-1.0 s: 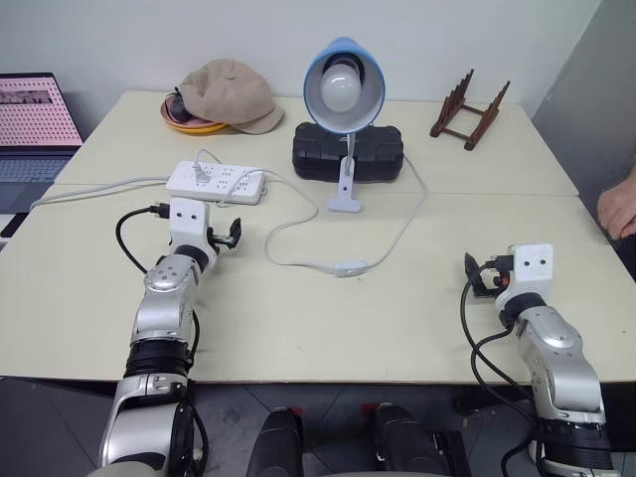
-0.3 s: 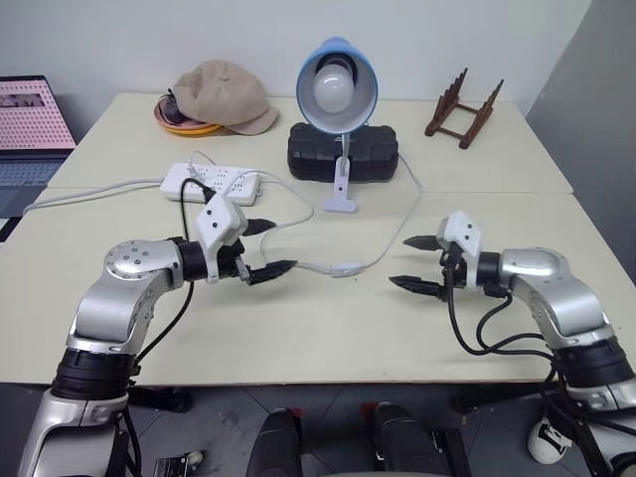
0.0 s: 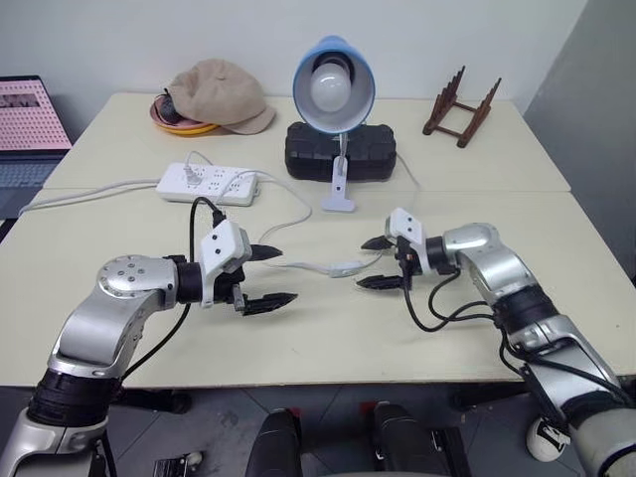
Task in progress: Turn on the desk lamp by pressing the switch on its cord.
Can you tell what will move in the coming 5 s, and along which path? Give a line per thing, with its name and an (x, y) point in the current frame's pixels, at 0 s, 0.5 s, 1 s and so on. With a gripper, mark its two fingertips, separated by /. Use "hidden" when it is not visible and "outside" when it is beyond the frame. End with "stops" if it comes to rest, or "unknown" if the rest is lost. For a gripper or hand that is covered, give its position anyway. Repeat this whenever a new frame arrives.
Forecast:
white inline cord switch: (345, 269) (346, 269) (352, 262) (363, 225) (367, 248) (365, 254) (365, 254) (365, 254) (365, 253) (364, 253) (373, 258)
left gripper: (297, 295)/(283, 252) (292, 298)/(274, 256) (294, 298)/(277, 257) (339, 279)/(321, 262) (364, 259)/(350, 249) (360, 253)/(347, 246) (360, 252)/(348, 246) (361, 252)/(350, 247) (363, 252)/(352, 247) (360, 256)/(348, 249) (336, 265)/(319, 239)
right gripper: (356, 283)/(361, 247) (352, 283)/(354, 258) (356, 270)/(361, 259) (367, 240)/(373, 233) (372, 264)/(378, 256) (370, 271)/(377, 261) (370, 271)/(377, 261) (369, 271)/(377, 261) (369, 271)/(377, 260) (369, 269)/(377, 259) (375, 270)/(381, 254)

